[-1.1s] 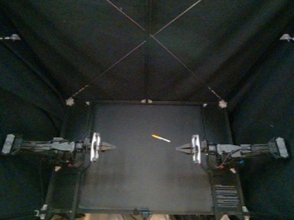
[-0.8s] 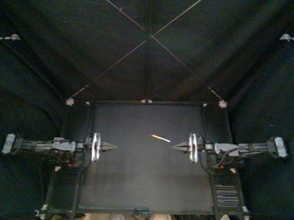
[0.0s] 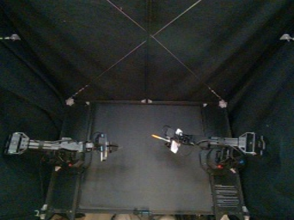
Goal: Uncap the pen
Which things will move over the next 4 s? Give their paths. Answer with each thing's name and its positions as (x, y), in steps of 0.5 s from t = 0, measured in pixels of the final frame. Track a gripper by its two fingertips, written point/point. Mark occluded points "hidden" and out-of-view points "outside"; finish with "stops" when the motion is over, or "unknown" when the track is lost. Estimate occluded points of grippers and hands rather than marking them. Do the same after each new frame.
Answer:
white pen with orange cap: (161, 138) (161, 138) (161, 138) (155, 142) (149, 145) (144, 148) (139, 149) (136, 150) (136, 150)
robot's left gripper: (121, 145)/(120, 150) (120, 144)/(120, 152) (120, 144)/(120, 152) (120, 144)/(120, 152) (120, 142)/(120, 152) (122, 142)/(121, 153) (125, 145)/(124, 156) (130, 147)/(130, 157) (130, 148)/(130, 155)
robot's right gripper: (167, 149)/(170, 141) (169, 146)/(173, 139) (170, 146)/(172, 142) (170, 148)/(171, 145) (160, 152)/(161, 148) (152, 157)/(153, 152) (147, 158)/(147, 153) stops

